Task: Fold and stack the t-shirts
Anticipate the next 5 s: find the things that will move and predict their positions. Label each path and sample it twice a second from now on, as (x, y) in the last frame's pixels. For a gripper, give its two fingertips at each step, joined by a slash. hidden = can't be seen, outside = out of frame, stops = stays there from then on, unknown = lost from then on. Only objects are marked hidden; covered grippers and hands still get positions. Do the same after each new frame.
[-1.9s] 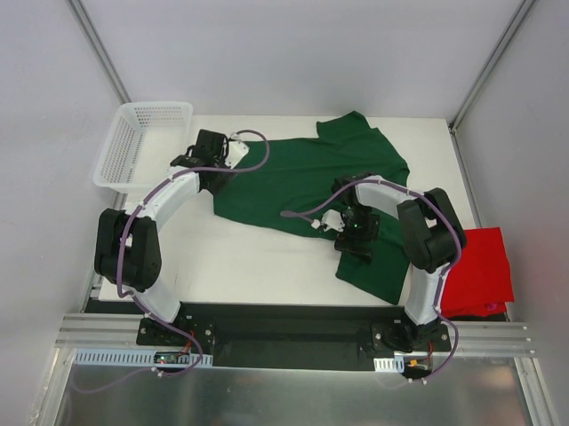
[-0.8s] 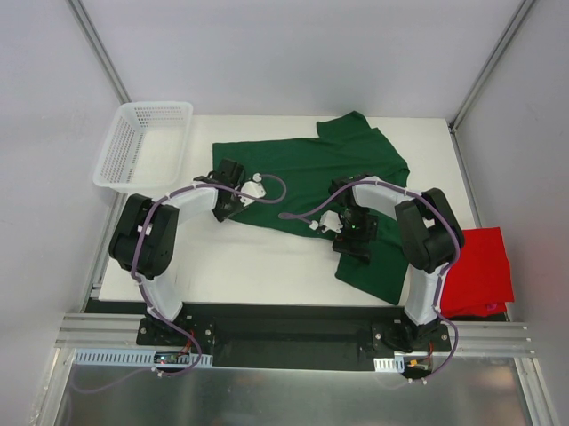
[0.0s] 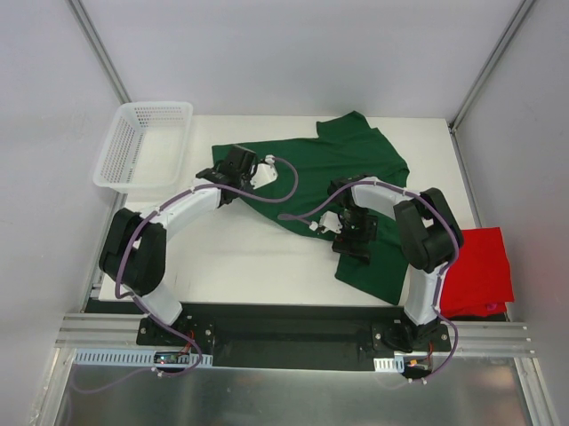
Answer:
robot's left gripper: (227, 185)/(227, 185) (233, 171)/(233, 171) (226, 160)/(226, 161) (230, 150)/(230, 152) (225, 145)/(225, 146) (222, 145)/(223, 149) (222, 147)/(223, 149) (232, 125)/(233, 127) (240, 129)/(240, 132) (241, 112)/(241, 117) (227, 138)/(233, 149)

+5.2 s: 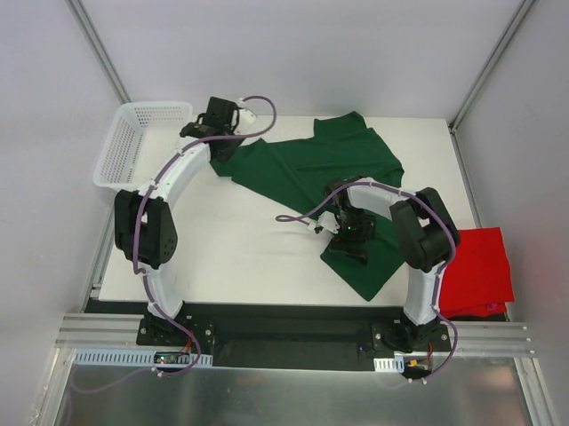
green t-shirt: (329, 192) (329, 192) (329, 192) (329, 192) (329, 192) (329, 192) (329, 192) (327, 194) (319, 199) (315, 205) (310, 209)
robot's left gripper: (215, 149)/(224, 156) (230, 182)/(237, 185) (234, 175)/(240, 178) (233, 178)/(240, 182) (231, 174)/(238, 178) (232, 175)/(238, 178) (235, 179)/(236, 180) (234, 186)/(234, 187) (216, 214)/(216, 215) (210, 238)/(210, 239) (206, 261)/(207, 261)
robot's right gripper: (365, 263)/(371, 239) (365, 263)/(372, 239) (365, 263)/(371, 239) (365, 263)/(371, 239) (365, 263)/(371, 239) (365, 263)/(371, 240) (365, 263)/(371, 240) (365, 263)/(372, 240) (366, 263)/(373, 239) (366, 244)/(376, 221) (363, 233)/(374, 211)

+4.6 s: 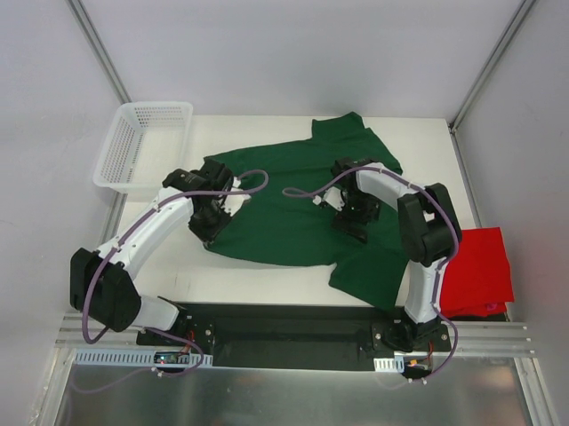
green t-shirt: (314, 206) (309, 210) (308, 212) (308, 213) (308, 213) (307, 212) (303, 206) (301, 203) (301, 203) (302, 204) (305, 207)
robot's left gripper: (210, 244)/(210, 245) (206, 260)/(206, 261) (199, 205)/(210, 237) (218, 159)/(236, 181) (203, 140)/(225, 159) (205, 142)/(224, 161) (207, 123)/(220, 145) (211, 136)/(231, 160) (217, 201)/(234, 224) stops
robot's right gripper: (365, 242)/(376, 219) (363, 234)/(374, 211) (362, 226)/(375, 204) (368, 186)/(390, 168) (369, 189)/(391, 176) (364, 196)/(384, 182) (363, 211)/(381, 194) (365, 213)/(383, 194) (367, 245)/(379, 225) (386, 262)/(394, 240) (377, 251)/(386, 230)

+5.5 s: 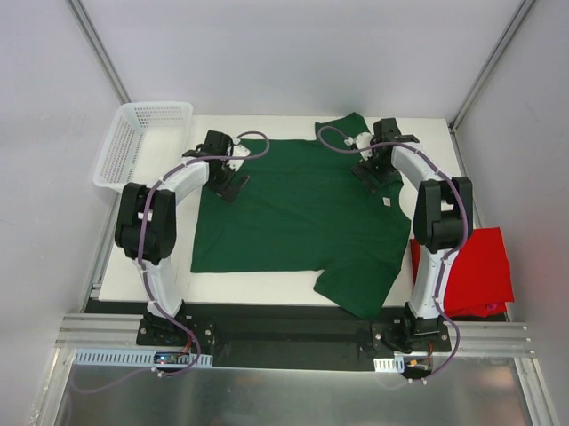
green t-shirt: (308, 209) (308, 209) (308, 208) (308, 205) (308, 199) (309, 195) stops
robot's left gripper: (208, 181)/(230, 198) (202, 138)/(226, 155) (213, 146)/(228, 168) (218, 141)/(230, 165) (219, 130)/(231, 153) (217, 132)/(229, 155) (213, 123)/(222, 145) (203, 124)/(216, 146) (202, 147)/(224, 171) (194, 175)/(217, 198) (195, 178)/(218, 201)
robot's right gripper: (374, 190)/(393, 172) (380, 181)/(402, 165) (373, 168)/(394, 151) (368, 185)/(384, 166) (367, 177)/(382, 155) (370, 167)/(384, 145) (368, 182)/(383, 160) (370, 183)/(387, 160) (366, 189)/(380, 167) (368, 173)/(381, 150) (373, 166)/(386, 143)

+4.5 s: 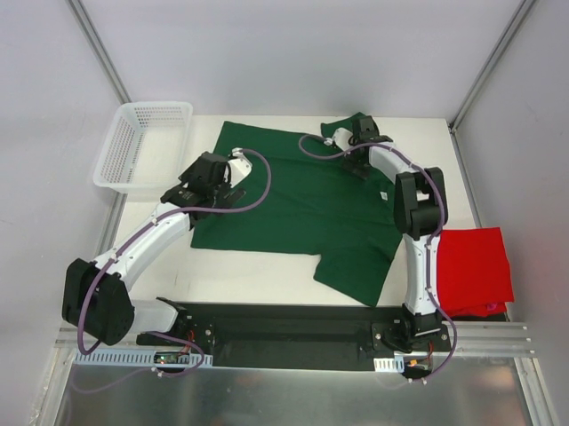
robot's left gripper: (194, 175)/(217, 199) (195, 178)/(218, 201) (197, 180)/(219, 204) (198, 184)/(220, 208) (198, 186)/(220, 210) (201, 188)/(222, 212) (208, 186)/(228, 211) (203, 198)/(216, 227) (197, 213)/(200, 244) (192, 218)/(195, 249) (190, 219)/(195, 250)
robot's right gripper: (368, 172)/(381, 149) (374, 167)/(386, 143) (394, 151)/(411, 129) (392, 160)/(409, 140) (393, 153)/(410, 133) (394, 156)/(412, 135) (385, 189)/(405, 167) (390, 258)/(401, 228) (395, 285)/(396, 254) (391, 297)/(392, 266) (386, 307)/(385, 275)

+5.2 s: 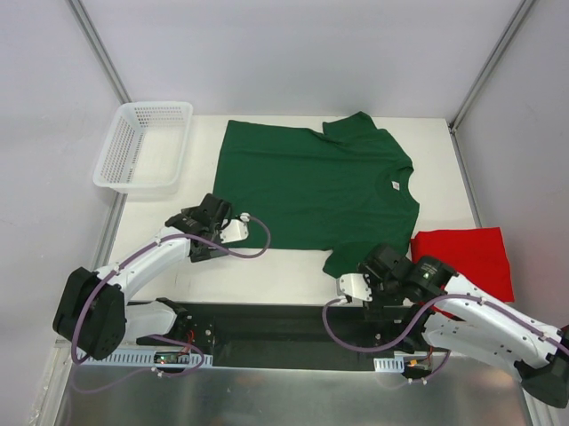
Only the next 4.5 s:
robot's left gripper: (189, 217)/(195, 248) (191, 214)/(199, 244) (191, 214)/(199, 244) (191, 214)/(199, 244) (191, 214)/(199, 244) (197, 212)/(202, 243) (212, 222)/(217, 254) (201, 241)/(204, 271) (208, 233)/(209, 261) (205, 232)/(207, 259)
robot's right gripper: (383, 311)/(378, 279) (385, 313)/(377, 283) (380, 310)/(372, 280) (379, 305)/(372, 282) (380, 299)/(377, 287) stops

